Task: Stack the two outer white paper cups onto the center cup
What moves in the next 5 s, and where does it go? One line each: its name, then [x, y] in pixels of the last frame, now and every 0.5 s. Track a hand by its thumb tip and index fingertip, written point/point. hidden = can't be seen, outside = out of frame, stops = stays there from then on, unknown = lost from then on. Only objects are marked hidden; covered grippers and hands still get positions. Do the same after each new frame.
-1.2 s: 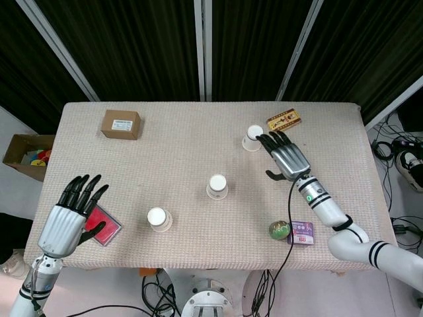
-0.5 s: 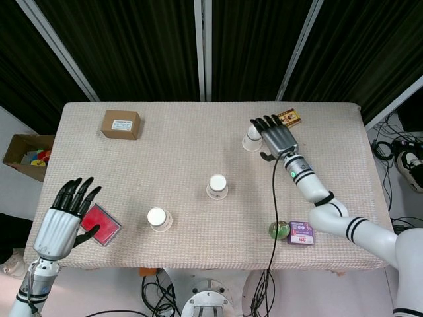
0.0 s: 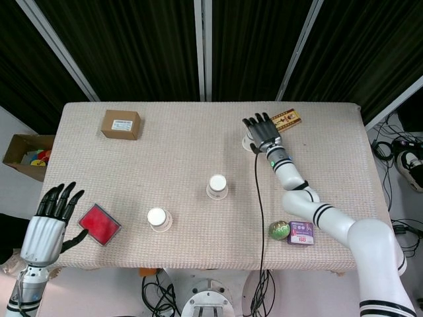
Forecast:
white paper cup: [252, 138] [252, 138] [248, 149] [231, 170] [216, 183] stops
white paper cup: [159, 219] [159, 219] [159, 219] [159, 219] [159, 219] [159, 219] [159, 219] [159, 219] [160, 219] [162, 215] [177, 196]
left robot hand: [87, 230]/[84, 191] [86, 230]/[81, 191] [88, 229]/[83, 189] [88, 230]/[83, 191] [87, 232]/[82, 192] [90, 232]/[86, 192] [102, 231]/[105, 192] [128, 230]/[140, 195] [149, 230]/[161, 202] [156, 223]/[165, 202] [171, 205]/[180, 183]
right robot hand: [251, 144]/[243, 120] [253, 141]/[249, 123] [253, 152]/[244, 135] [238, 173]/[226, 158] [224, 187]/[210, 173] [224, 188]/[206, 173] [253, 184]/[235, 161] [297, 180]/[284, 149] [311, 186]/[302, 154] [313, 186]/[305, 154] [320, 184]/[313, 151]

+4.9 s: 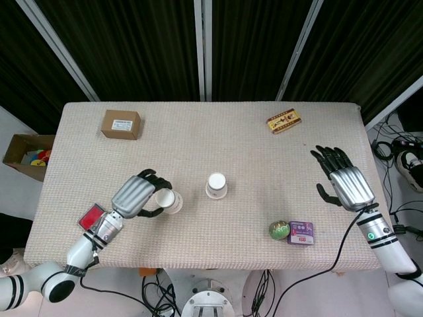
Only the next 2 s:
white paper cup: [169, 201] [202, 185] [215, 180] [215, 182] [213, 187]
left robot hand: [163, 209]/[172, 188] [196, 194]/[207, 172] [210, 187]/[222, 166] [209, 188]/[222, 164] [204, 193]/[219, 163]
right robot hand: [317, 184]/[311, 151] [326, 186]/[321, 152] [330, 188]/[326, 154] stops

